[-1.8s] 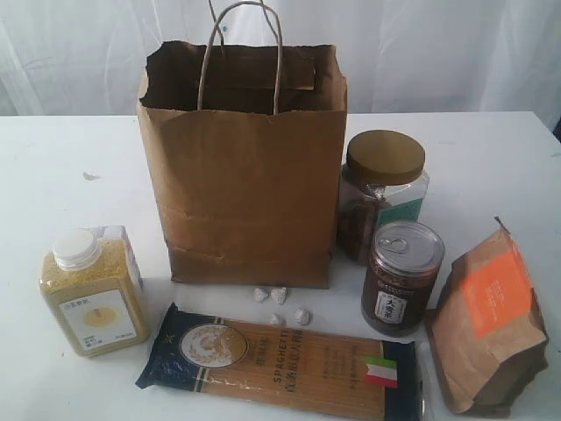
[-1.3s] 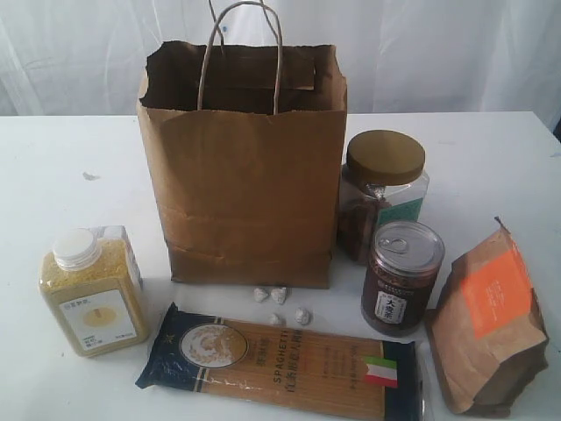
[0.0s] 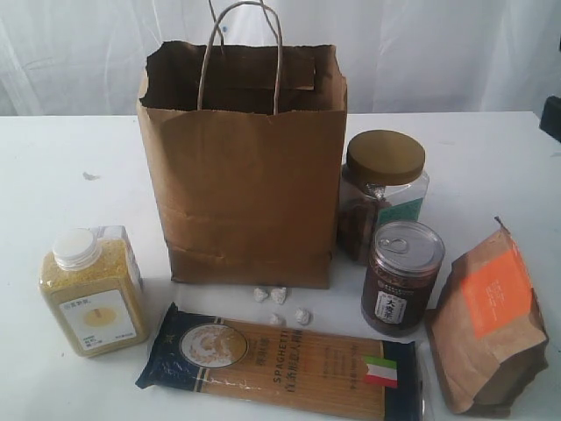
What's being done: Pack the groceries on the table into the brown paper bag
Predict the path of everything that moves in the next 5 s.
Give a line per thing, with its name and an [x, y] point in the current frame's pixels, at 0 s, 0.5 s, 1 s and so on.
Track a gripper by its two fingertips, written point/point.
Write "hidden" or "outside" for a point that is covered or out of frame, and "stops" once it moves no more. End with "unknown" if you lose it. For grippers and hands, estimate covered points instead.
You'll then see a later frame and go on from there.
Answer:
clear jar with gold lid: [383, 197] [383, 197] [383, 197] [383, 197] [383, 197] [383, 197] [383, 197] [384, 195] [393, 171] [414, 111] [421, 52]
robot's right gripper: outside outside outside [456, 131]/[519, 114] [383, 149]/[434, 124] [360, 165]/[424, 138] [355, 169]/[417, 144] [353, 174]/[414, 150] [354, 173]/[412, 154] [363, 106]/[428, 85] outside

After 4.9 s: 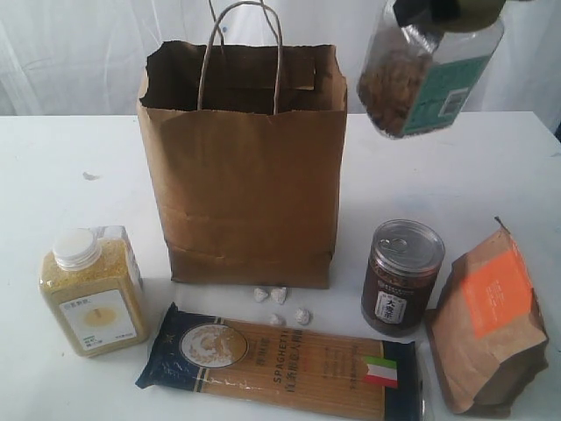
clear jar with gold lid: [430, 63] [384, 7] [306, 18] [294, 46] [283, 75] [271, 103] [266, 137] [266, 158] [274, 159] [279, 160] hidden
brown paper bag with handles: [245, 164] [245, 164] [245, 164] [242, 166] [239, 169] [237, 171] [238, 165] [240, 161] [245, 160] [252, 160] [263, 160]
small white lump: [279, 295] [279, 295] [279, 295] [278, 298] [276, 301] [275, 304] stops
robot's right gripper: [402, 12]/outside outside outside outside [237, 16]/outside [233, 81]/[297, 52] [228, 121]/[288, 95] [229, 143]/[287, 117] [235, 118]/[293, 87] [233, 130]/[292, 96] [249, 69]/[315, 27]

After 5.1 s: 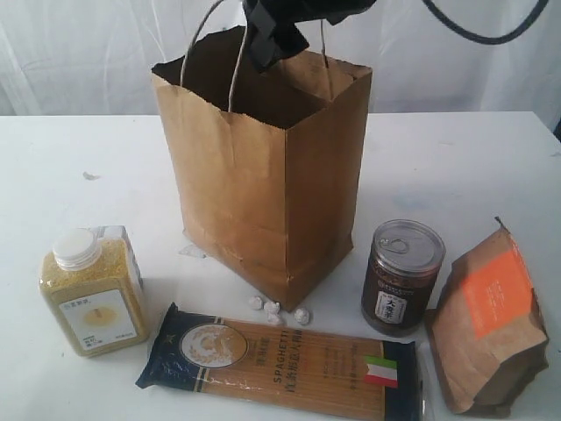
brown paper bag with handles: [266, 160] [266, 160] [266, 160] [266, 160] [266, 162] [266, 168] [267, 189] [260, 196] [257, 193] stops
robot's right gripper: [255, 62]/[323, 19] [242, 5]/outside [214, 98]/[289, 51] [217, 161]/[278, 108] [248, 144]/[249, 142] [272, 149]/[272, 149] [281, 165]/[282, 165] [275, 214]/[301, 160] [264, 189]/[303, 124] [325, 83]/[390, 10] [499, 161]/outside

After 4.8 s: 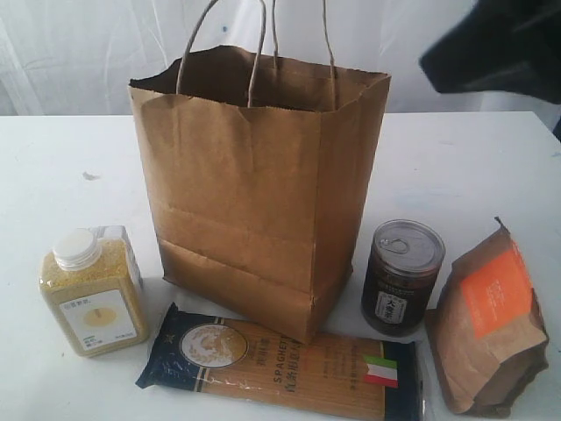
robot's right gripper: [439, 72]/[524, 0] [478, 272]/[550, 195] [413, 266]/[481, 213] [380, 270]/[438, 225] [370, 278]/[431, 235] [368, 252]/[432, 209] [403, 163]/[469, 148] [467, 103]/[488, 101] [453, 103]/[473, 104] [425, 94]/[489, 96] [367, 81]/[432, 88]

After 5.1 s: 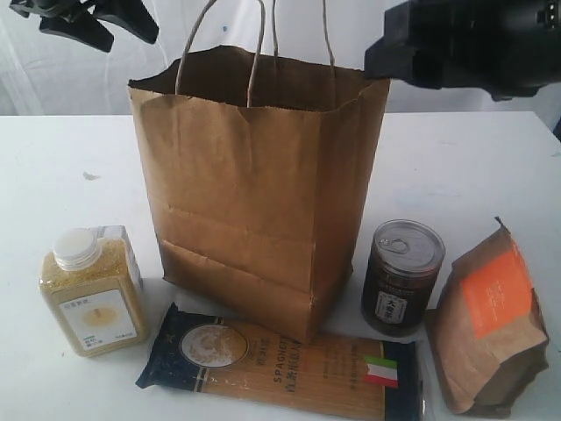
brown paper bag with handles: [258, 189] [256, 189] [254, 189] [255, 189] [257, 189] [258, 189] [259, 189] [263, 180] [268, 159] [274, 142] [280, 141]
robot's left gripper: outside outside [174, 13]/[214, 4] [186, 11]/outside outside outside [203, 16]/[236, 11] [219, 15]/[221, 15] outside outside outside
robot's right gripper: [367, 62]/[431, 70] [344, 64]/[406, 74] [333, 111]/[392, 119] [323, 73]/[382, 86] [324, 101]/[383, 115] [324, 104]/[384, 116] [328, 109]/[383, 120] [351, 125]/[352, 125] [366, 82]/[366, 82] [362, 48]/[362, 48] [371, 45]/[371, 45]

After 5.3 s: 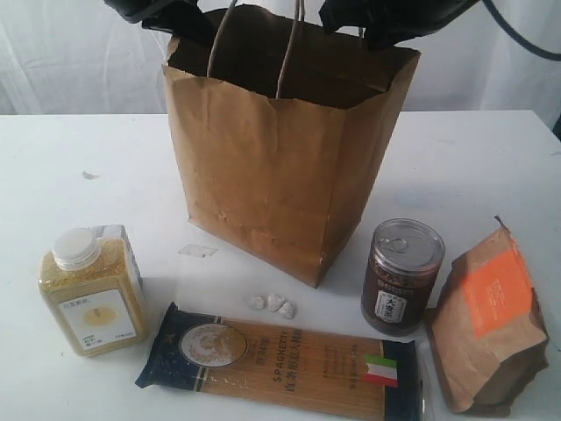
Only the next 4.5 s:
brown paper bag with handles: [284, 141] [284, 142] [283, 142] [283, 143] [283, 143] [276, 143] [245, 133] [215, 123] [185, 136] [179, 138]
robot's right gripper: [371, 44]/[371, 44] [365, 10]/[365, 10] [356, 19]/[409, 14] [368, 52]/[430, 58] [352, 104]/[406, 113] [364, 117]/[365, 117] [355, 73]/[355, 73] [321, 67]/[322, 67] [301, 47]/[312, 48] outside/[332, 0]

